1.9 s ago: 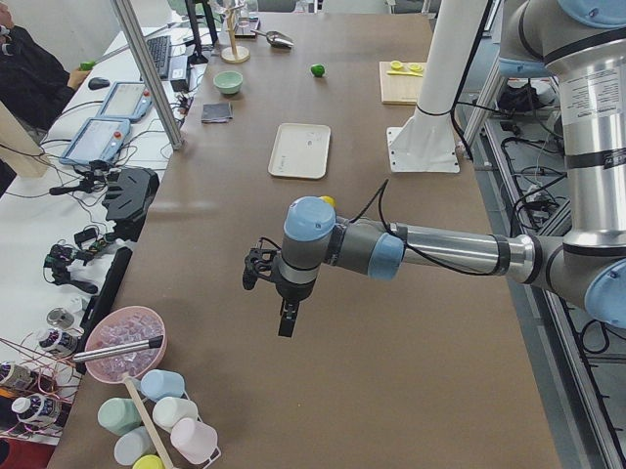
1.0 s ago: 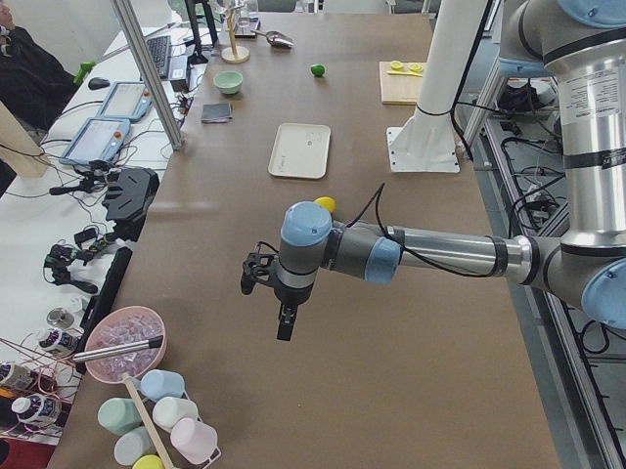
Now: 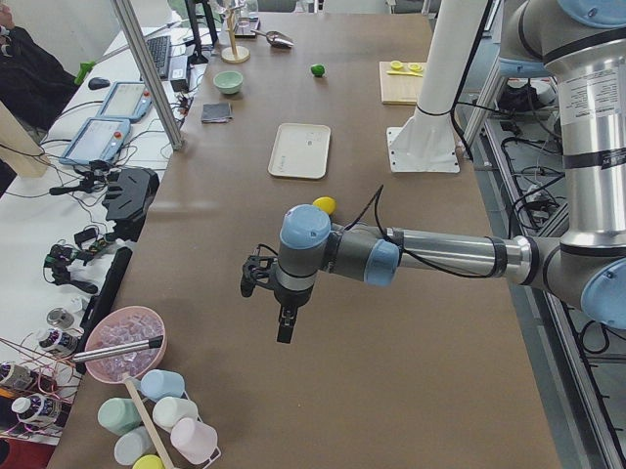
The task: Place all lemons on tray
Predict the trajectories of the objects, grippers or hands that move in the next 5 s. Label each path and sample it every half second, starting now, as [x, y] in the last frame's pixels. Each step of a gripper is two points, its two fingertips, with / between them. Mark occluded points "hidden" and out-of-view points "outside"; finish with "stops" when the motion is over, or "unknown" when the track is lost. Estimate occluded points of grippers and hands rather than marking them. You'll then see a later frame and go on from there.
robot's left gripper: [283, 340]/[289, 306] [280, 339]/[287, 305] [278, 340]/[285, 307] [275, 333]/[282, 300] [267, 318]/[276, 284] [261, 316]/[269, 282] [249, 327]/[261, 294] [244, 326]/[256, 292] [241, 326]/[253, 292] [237, 321]/[248, 287] [232, 317]/[244, 284]
robot's right gripper: [321, 12]/[322, 4] [321, 12]/[321, 4] [320, 12]/[320, 4] [315, 10]/[314, 3] [314, 10]/[313, 3] [316, 11]/[314, 7] [314, 17]/[312, 13] [306, 43]/[307, 36] [309, 62]/[311, 55] [311, 72]/[312, 64] [314, 76]/[315, 67]

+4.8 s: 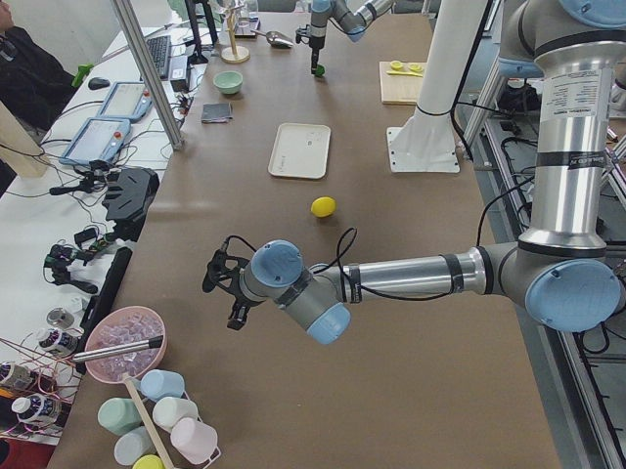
green lime: [318, 70] [318, 70] [317, 70] [309, 67] [300, 70] [295, 78] [293, 90] [292, 101] [293, 108] [295, 114] [300, 120]
robot's left gripper: [233, 318]/[245, 284] [231, 317]/[244, 284] [230, 314]/[242, 281] [233, 287]/[241, 254] [253, 242]/[255, 214] [284, 209]/[279, 185] [306, 203]/[298, 182] [316, 206]/[308, 187] [327, 211]/[319, 193] [330, 216]/[322, 199] [326, 211]/[320, 198]
robot's right gripper: [313, 75]/[314, 66] [315, 77]/[317, 68] [314, 76]/[315, 70] [308, 72]/[309, 68] [296, 75]/[298, 71] [291, 82]/[293, 79] [291, 97]/[293, 93] [287, 107]/[289, 103] [288, 112]/[290, 108] [291, 119]/[293, 115] [295, 124]/[297, 120]

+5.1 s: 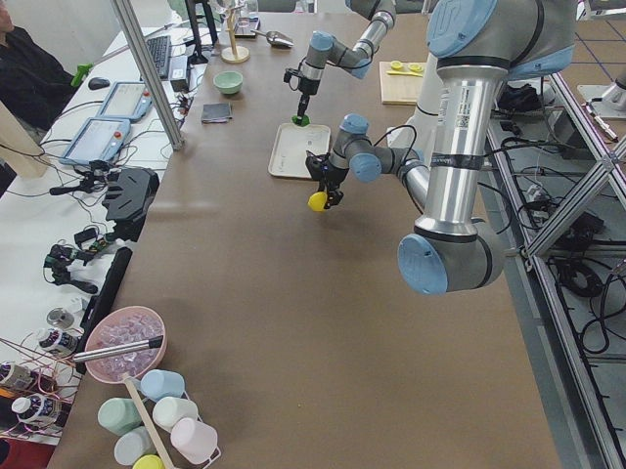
yellow lemon: [320, 201] [310, 172] [304, 154] stops
robot's left gripper: [325, 209]/[319, 196] [313, 181]/[308, 168] [308, 159]/[303, 146] [311, 161]/[307, 148] [310, 163]/[307, 151] [290, 157]/[288, 140] [252, 168]/[257, 150] [231, 217]/[245, 197] [221, 255]/[235, 233] [213, 292]/[231, 267] [226, 316]/[240, 284]
robot's right gripper: [296, 125]/[297, 120] [296, 131]/[298, 126] [294, 133]/[296, 126] [282, 119]/[288, 112] [270, 99]/[276, 93] [269, 84]/[274, 78] [282, 66]/[283, 57] [287, 51]/[288, 43] [296, 37]/[295, 28] [308, 17]/[305, 8] [320, 8]/[317, 0]

